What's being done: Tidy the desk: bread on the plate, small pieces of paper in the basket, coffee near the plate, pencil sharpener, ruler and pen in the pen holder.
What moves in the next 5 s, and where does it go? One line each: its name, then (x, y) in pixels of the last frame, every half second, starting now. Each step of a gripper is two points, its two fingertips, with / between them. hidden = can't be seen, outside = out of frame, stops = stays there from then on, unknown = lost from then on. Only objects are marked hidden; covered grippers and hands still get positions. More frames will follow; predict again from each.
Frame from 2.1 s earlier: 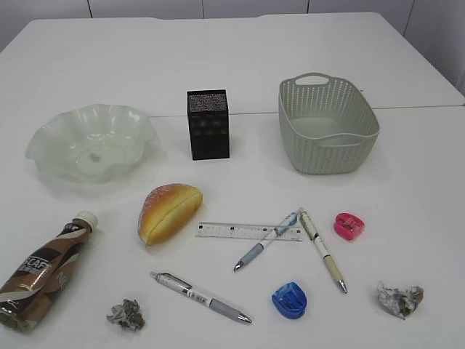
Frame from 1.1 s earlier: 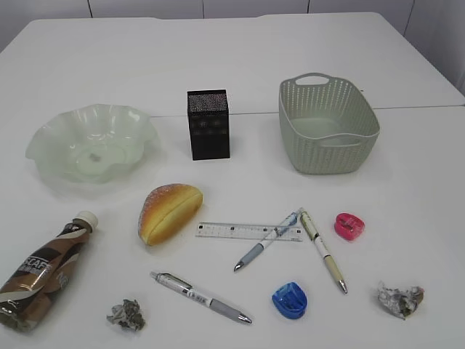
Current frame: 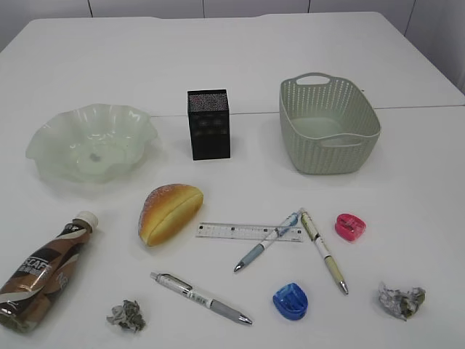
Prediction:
bread roll: (170, 214) (170, 214) (170, 214) (170, 214) (170, 214) (170, 214) (170, 215) (150, 117) (117, 123) (91, 143) (97, 147)
robot's left gripper: outside (13, 119)/(49, 123) (133, 183)/(160, 191) (146, 194)/(172, 203) (153, 191)/(187, 206) (153, 204)/(186, 219) (158, 214)/(184, 226) (147, 115)/(169, 123) (62, 104)/(86, 106) (75, 144)/(104, 147) (62, 130)/(100, 133)
robot's right gripper: outside outside outside (451, 170)/outside (461, 174)/outside (461, 176)/outside (460, 172)/outside (459, 171)/outside (459, 171)/outside (463, 183)/outside outside

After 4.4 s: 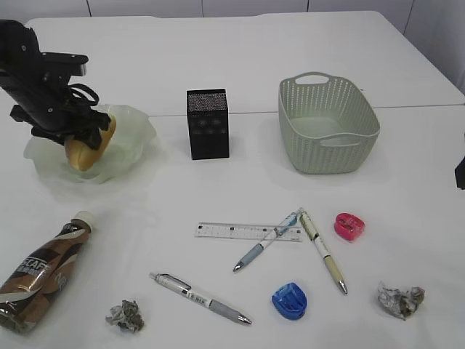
bread roll: (90, 142) (96, 147) (100, 149) stops
larger crumpled paper ball: (400, 300) (400, 300) (400, 300) (400, 300) (400, 300) (400, 300) (400, 300) (401, 300) (405, 300) (410, 298) (405, 278)
robot's left gripper: (76, 141)/(101, 143) (68, 134)/(106, 136) (20, 104)/(61, 109) outside/(19, 189) outside outside outside outside stops
robot's right gripper: (463, 183)/outside outside outside (464, 206)/outside (438, 214)/outside (397, 274)/(442, 263) (385, 301)/(427, 290) (384, 309)/(425, 297) (391, 304)/(414, 297) (399, 300)/(404, 298) (399, 289)/(399, 289)

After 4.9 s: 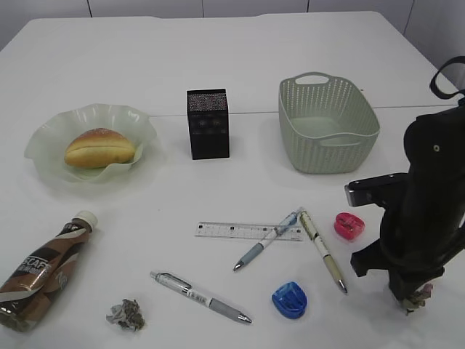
larger crumpled paper ball: (412, 297) (383, 220) (344, 120) hidden hidden hidden hidden hidden hidden hidden hidden
robot's left gripper: outside outside outside outside outside outside/(25, 208) (70, 233)/(105, 247) (97, 288)/(130, 303) (111, 303)/(143, 316) (115, 321)/(147, 333) (128, 324)/(140, 329)
robot's right gripper: (400, 297)/(400, 297) (388, 224)/(388, 224) (350, 92)/(350, 92) (312, 81)/(325, 79) (320, 80)/(357, 76) (357, 136)/(398, 126) (413, 211)/(457, 197) (410, 209)/(453, 195) (405, 208)/(448, 194) stops

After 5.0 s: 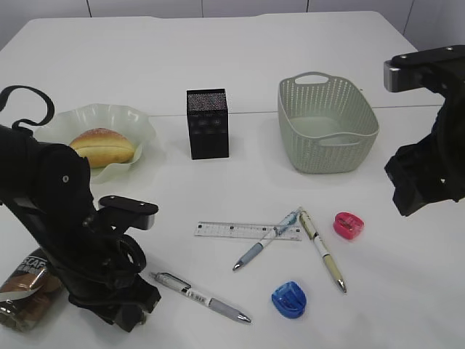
smaller crumpled paper ball: (131, 314) (143, 273) (206, 110) (260, 63) hidden hidden (313, 132) stops
robot's left gripper: (127, 324)/(140, 329) (139, 284)/(151, 287) (203, 116)/(215, 116) (262, 63)/(273, 60) (310, 60)/(321, 57) (314, 65)/(327, 62) (324, 63)/(365, 54) (309, 53)/(343, 51) (211, 28)/(237, 28) (109, 48)/(138, 49) (34, 154)/(65, 160)
robot's right gripper: (404, 208)/(448, 195) (404, 208)/(448, 194) (405, 205)/(448, 192) (407, 201)/(449, 186) (405, 190)/(448, 176) (450, 166)/outside (451, 166)/outside (454, 168)/outside (455, 169)/outside (456, 172)/outside (443, 181)/outside

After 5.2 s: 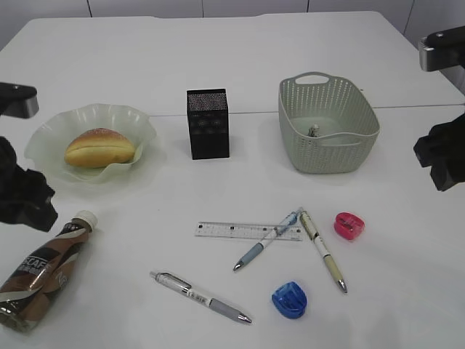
brown coffee bottle: (45, 273) (45, 273) (45, 273) (45, 273) (49, 266) (38, 238) (10, 187) (12, 149) (43, 125) (98, 133) (131, 163)
robot's left gripper: (26, 217)/(56, 224) (26, 228)/(71, 236) (36, 242)/(79, 250) (43, 266)/(82, 276) (57, 256)/(83, 263) (46, 242)/(73, 247) outside/(23, 173) outside/(10, 112) (37, 113)/(63, 116) (100, 124)/(123, 127) (139, 154)/(159, 158)
robot's right gripper: (442, 182)/outside (435, 186)/outside (434, 190)/outside (430, 194)/outside (428, 192)/outside (428, 193)/outside (423, 184)/outside (427, 184)/outside (429, 182)/outside (432, 180)/outside (434, 179)/outside

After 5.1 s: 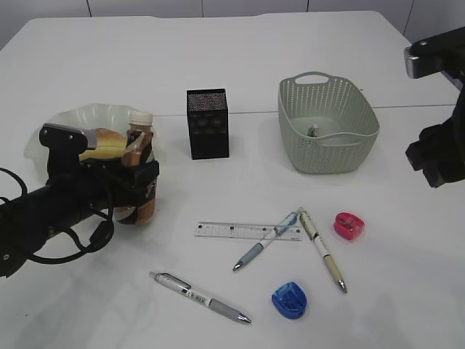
brown coffee bottle: (137, 171) (148, 162) (152, 159) (151, 161) (146, 173) stops
robot's left gripper: (142, 165)/(161, 169) (150, 164)/(168, 168) (153, 160)/(173, 165) (153, 156)/(176, 164) (151, 138)/(178, 148) (126, 46)/(159, 59) (28, 32)/(66, 28) outside/(31, 129) outside outside outside
robot's right gripper: (435, 178)/outside (436, 178)/outside (436, 177)/outside (436, 177)/outside (436, 177)/outside (438, 179)/outside (444, 179)/outside (448, 178)/outside (431, 178)/outside (392, 205)/(430, 188) (349, 213)/(373, 192)

